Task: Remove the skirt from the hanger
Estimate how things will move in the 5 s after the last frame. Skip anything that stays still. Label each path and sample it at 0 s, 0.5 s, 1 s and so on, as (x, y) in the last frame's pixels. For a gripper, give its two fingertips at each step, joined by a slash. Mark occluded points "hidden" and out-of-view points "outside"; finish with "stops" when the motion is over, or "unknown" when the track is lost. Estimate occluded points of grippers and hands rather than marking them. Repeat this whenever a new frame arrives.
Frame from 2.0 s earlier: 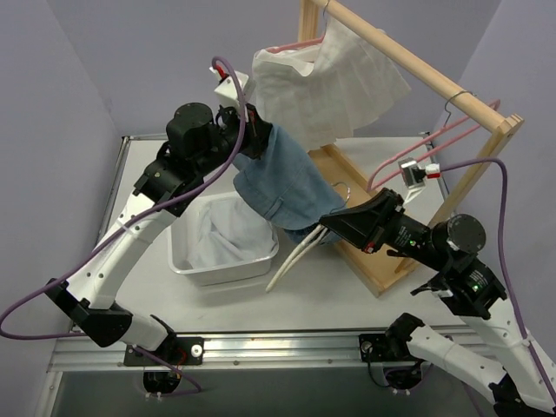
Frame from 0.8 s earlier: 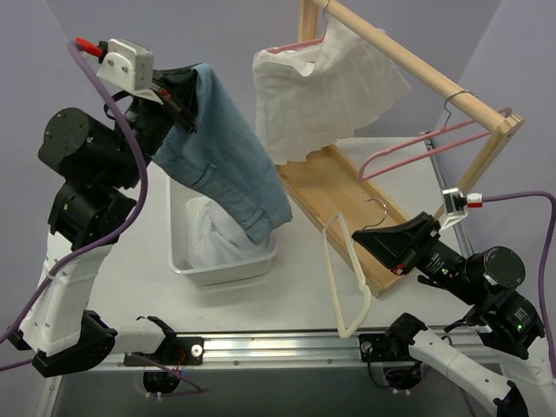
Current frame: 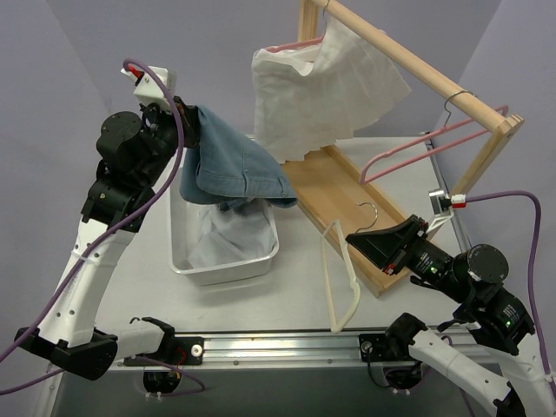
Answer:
blue denim skirt: (230, 165) (214, 170) (206, 181) (220, 202) (225, 207) stops
cream hanger: (341, 275) (340, 275) (336, 272) (334, 271) (327, 267) (324, 260) (326, 253) (331, 249) (338, 242) (319, 213) (335, 148)
robot's left gripper: (201, 107)/(201, 107) (172, 108)/(172, 108) (182, 138)/(182, 138) (236, 165)/(236, 165) (233, 184)/(247, 170) (214, 173)/(237, 158) (278, 154)/(296, 169) (303, 202)/(309, 231) (304, 228)/(307, 247) (290, 212)/(291, 213) (294, 156)/(295, 156)
robot's right gripper: (348, 236)/(348, 236) (349, 236)/(349, 236) (347, 236)/(347, 236) (346, 234)/(346, 234) (343, 232)/(343, 232) (339, 227)/(339, 227) (343, 228)/(343, 228) (352, 226)/(352, 226) (356, 224)/(356, 224) (355, 222)/(377, 229) (390, 238)/(390, 238)

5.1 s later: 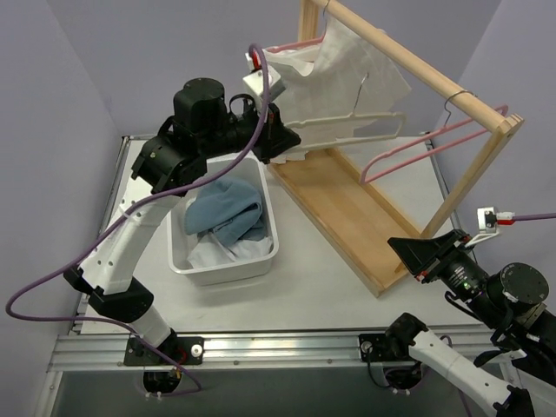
cream hanger: (341, 130) (379, 119) (398, 118) (406, 123) (406, 120) stops
white pleated skirt: (323, 93) (323, 93) (323, 93) (323, 93) (323, 93) (323, 93) (323, 93) (323, 93) (324, 93) (327, 95) (336, 98)
robot's left gripper: (299, 139)/(300, 140) (327, 126)/(328, 127) (344, 124)/(344, 124) (345, 123)/(352, 133) (287, 97)/(308, 110) (223, 61)/(244, 66) (241, 54)/(256, 64) (249, 51)/(260, 63) (274, 55)/(284, 68) (285, 57)/(286, 58) (290, 57)/(291, 57)
robot's right gripper: (390, 239)/(390, 239) (390, 239)/(390, 239) (389, 239)/(389, 239) (378, 234)/(378, 234) (368, 232)/(368, 232) (363, 234)/(363, 234) (356, 231)/(356, 231) (351, 228)/(351, 228) (361, 229)/(361, 229) stops

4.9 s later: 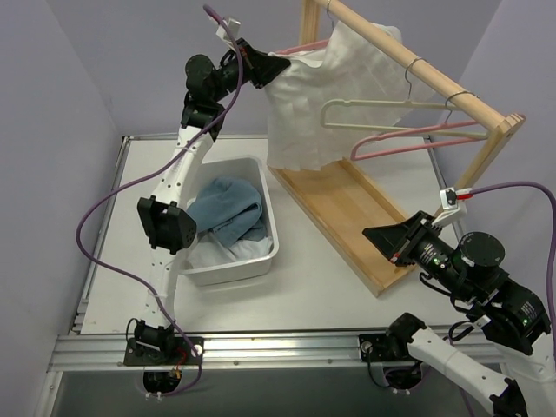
white pleated skirt: (336, 98) (337, 100) (336, 101) (329, 114) (321, 162) (323, 204) (325, 229) (326, 238) (328, 242) (329, 244) (330, 246)
pink hanger: (334, 56) (335, 57) (335, 57) (326, 72) (319, 121) (327, 173) (333, 209) (338, 227) (341, 234) (344, 237) (346, 238)
robot's left gripper: (289, 58)/(290, 59) (291, 55)/(292, 56) (289, 52)/(290, 52) (272, 69)/(272, 69) (274, 100)/(275, 100) (308, 174)/(309, 174) (293, 195)/(294, 195) (302, 219)/(303, 220) (304, 224)/(305, 225) stops
robot's right gripper: (365, 230)/(365, 230) (367, 232)/(367, 232) (367, 232)/(367, 232) (364, 231)/(364, 231) (351, 224)/(355, 225) (335, 219)/(349, 223) (355, 216)/(364, 219) (347, 210)/(355, 213) (348, 215)/(356, 218) (349, 215)/(355, 218) (349, 216)/(349, 216)

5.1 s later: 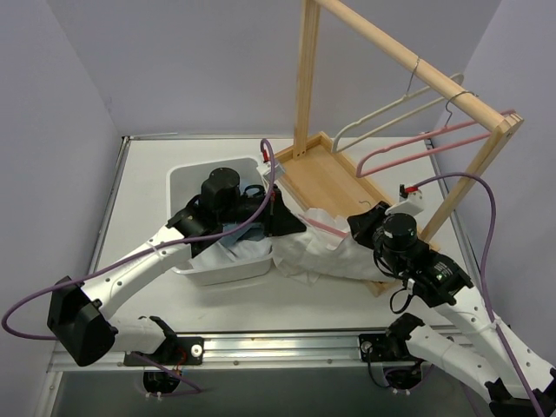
white pleated skirt: (330, 247) (334, 249) (337, 253) (340, 256) (341, 257) (342, 258) (339, 258) (330, 238) (310, 203) (273, 168) (232, 163)
pink hanger: (347, 239) (353, 242) (362, 246) (371, 250) (373, 251) (368, 248) (347, 242) (353, 244) (380, 262) (385, 265) (379, 262)
robot's left gripper: (305, 226)/(306, 227) (301, 221)/(309, 234) (293, 220)/(302, 235) (298, 238)/(301, 240) (300, 240)/(300, 240) (304, 239)/(304, 239) (315, 246)/(315, 246) (303, 207)/(303, 207) (286, 184)/(286, 184) (241, 108)/(241, 108) (204, 79)/(204, 79)
robot's right gripper: (351, 217)/(351, 217) (357, 220)/(357, 220) (367, 226)/(367, 226) (385, 231)/(385, 231) (396, 235)/(396, 235) (390, 230)/(390, 230) (356, 212)/(356, 212) (373, 212)/(373, 212) (398, 219)/(398, 219) (407, 231)/(407, 231) (401, 229)/(401, 229)

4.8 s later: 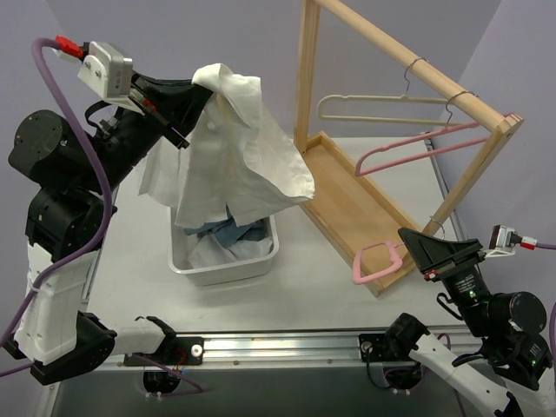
white pleated skirt: (228, 156) (241, 176) (245, 203) (240, 212) (237, 217) stops
pink hanger: (380, 262) (378, 262) (375, 264) (377, 268) (372, 268) (363, 265) (356, 262) (348, 260) (345, 259) (323, 224) (300, 159)
robot's left gripper: (212, 81)/(212, 81) (219, 102)/(219, 102) (245, 152)/(246, 152) (224, 160)/(224, 160) (218, 209)/(219, 209) (196, 186)/(218, 165) (241, 148)/(273, 155) (286, 190)/(294, 223) (309, 239)/(310, 271) (294, 220)/(295, 221) (266, 168)/(267, 169)
robot's right gripper: (401, 229)/(401, 229) (400, 229)/(400, 229) (400, 232)/(400, 232) (402, 236)/(402, 236) (401, 239)/(401, 239) (388, 235)/(388, 235) (363, 227)/(363, 227) (363, 237)/(363, 237) (365, 236)/(365, 236) (361, 228)/(382, 241) (406, 234)/(414, 242)

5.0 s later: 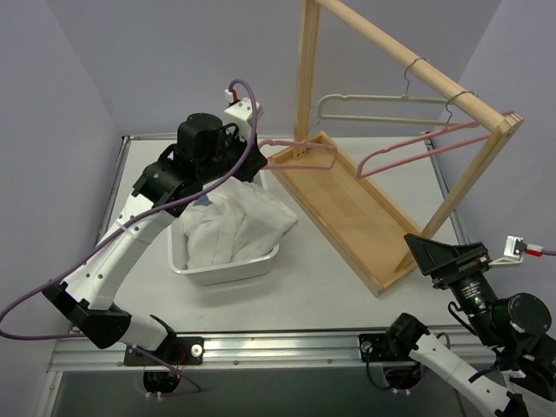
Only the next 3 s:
cream hanger: (400, 110) (400, 110) (402, 111) (409, 118) (418, 121) stops
pink hanger: (298, 155) (307, 98) (344, 82) (367, 88) (385, 99) (397, 107) (399, 109)
robot's left gripper: (265, 161)/(266, 161) (265, 104)/(265, 104) (282, 86)/(282, 87) (303, 92)/(303, 92) (321, 100)/(321, 100) (329, 105)/(329, 105) (320, 130)/(325, 131)

